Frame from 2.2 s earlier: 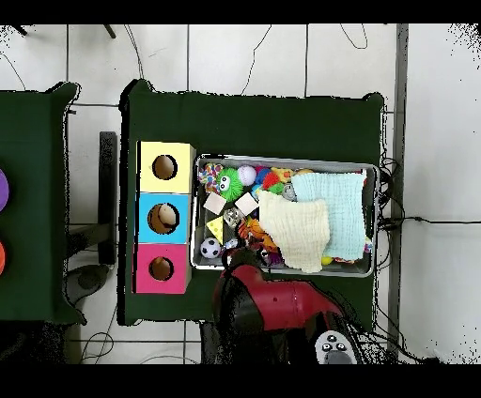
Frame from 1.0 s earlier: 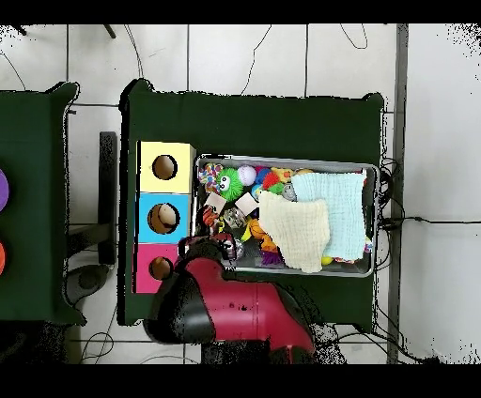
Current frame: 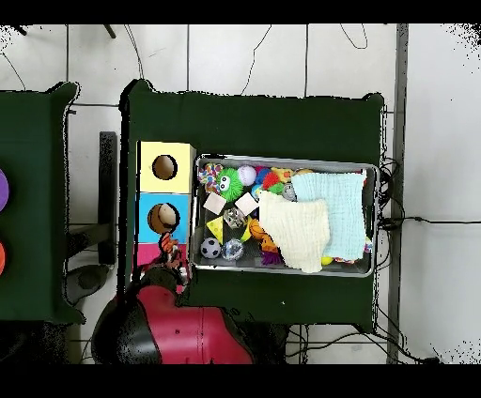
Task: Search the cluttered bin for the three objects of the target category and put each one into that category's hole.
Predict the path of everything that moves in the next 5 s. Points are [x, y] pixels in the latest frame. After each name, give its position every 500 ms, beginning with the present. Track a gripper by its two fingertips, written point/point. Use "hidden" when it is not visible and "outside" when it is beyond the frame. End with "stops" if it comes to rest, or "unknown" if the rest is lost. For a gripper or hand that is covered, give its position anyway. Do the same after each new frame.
orange striped tiger toy: [171, 248] [177, 259] [175, 264] [167, 265] [165, 269] [162, 269] stops
gripper: [173, 251]/[176, 251] [180, 266]/[182, 266] [177, 269]/[179, 269] [169, 269]/[171, 269] [170, 279]/[172, 279] [168, 270]/[170, 270] [159, 267]/[161, 267] [159, 269]/[161, 269] [161, 271]/[166, 271] [159, 270]/[170, 271] [159, 272]/[172, 274]

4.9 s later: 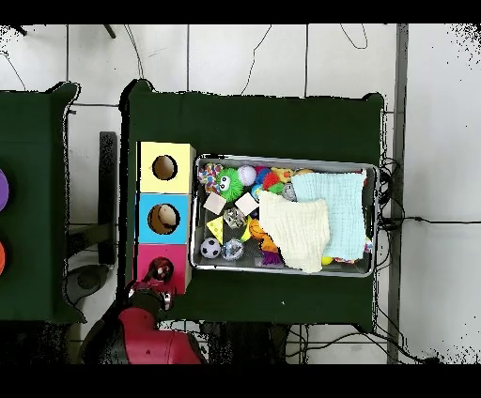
gripper: [158, 271]/[170, 272] [162, 282]/[177, 284] [163, 285]/[178, 287] [188, 280]/[203, 282] [227, 276]/[242, 278] [245, 274]/[260, 275] [256, 261]/[271, 261] [266, 248]/[282, 247] [274, 236]/[289, 234] [282, 226]/[297, 223] [298, 220]/[313, 217]

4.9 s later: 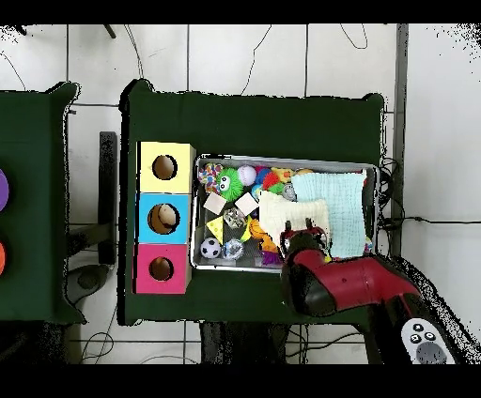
cream cloth: [296, 229] [296, 229] [294, 228] [294, 226] [302, 222] [305, 218] [308, 211] [309, 206] [308, 204] [306, 204] [293, 209]
light blue cloth: [331, 216] [331, 216] [331, 215] [332, 214] [338, 213] stops
gripper: [296, 221]/[311, 218] [303, 216]/[318, 212] [290, 215]/[303, 209] [296, 209]/[307, 202] [309, 205]/[322, 199] [312, 201]/[324, 194] [316, 194]/[329, 189] [318, 183]/[321, 182] [318, 182]/[318, 182] [316, 185]/[316, 185] [286, 203]/[286, 203]

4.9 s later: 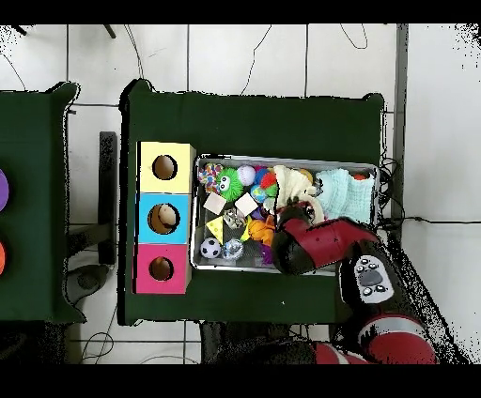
cream cloth: [296, 206] [282, 224] [272, 237] [270, 243] stops
gripper: [292, 199]/[292, 199] [269, 221]/[269, 221] [261, 240]/[261, 240] [256, 241]/[256, 241] [249, 241]/[263, 239] [249, 241]/[263, 239] [253, 234]/[267, 233] [258, 222]/[273, 221] [268, 219]/[284, 218] [288, 215]/[304, 214] [308, 222]/[323, 219]

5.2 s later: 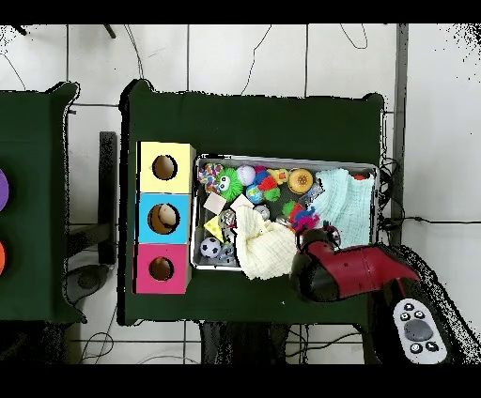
cream cloth: [269, 245] [269, 245] [269, 245] [269, 245] [269, 245] [267, 245] [262, 244] [254, 245] [249, 245] stops
light blue cloth: [341, 216] [341, 215] [340, 213] [340, 213] [339, 213] [335, 211] [321, 209] [295, 204] [285, 202] [279, 202] [277, 201]
multicoloured pom-pom ball: [301, 217] [302, 218] [299, 215] [299, 215] [298, 214] [293, 212] [281, 211] [266, 211] [259, 214] [256, 215] [255, 215]
gripper: [313, 224]/[328, 221] [321, 224]/[335, 221] [318, 217]/[332, 214] [326, 215]/[326, 215] [323, 215]/[324, 215] [316, 216]/[316, 216] [298, 218]/[298, 218] [272, 216]/[272, 216] [260, 215]/[261, 215] [255, 214]/[255, 215] [254, 215]/[254, 215]

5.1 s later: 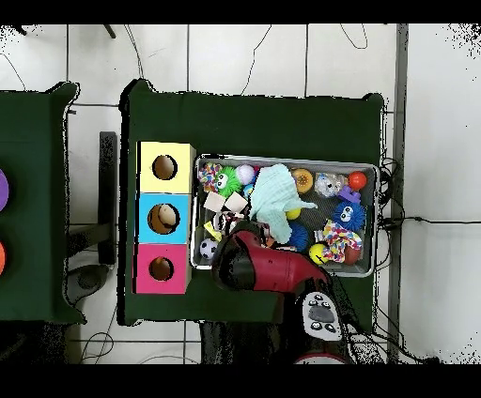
light blue cloth: [277, 201] [267, 202] [261, 202] [262, 202] [267, 203] [283, 204] stops
multicoloured pom-pom ball: [255, 215] hidden hidden hidden hidden [261, 217] [265, 218] stops
gripper: [253, 216]/[253, 216] [243, 218]/[244, 218] [240, 219]/[240, 219] [241, 219]/[241, 219] [245, 220]/[246, 220] [235, 222]/[250, 226] [236, 229]/[250, 233] [267, 226]/[281, 231] [269, 221]/[284, 225] [270, 210]/[285, 213] [272, 192]/[287, 193]

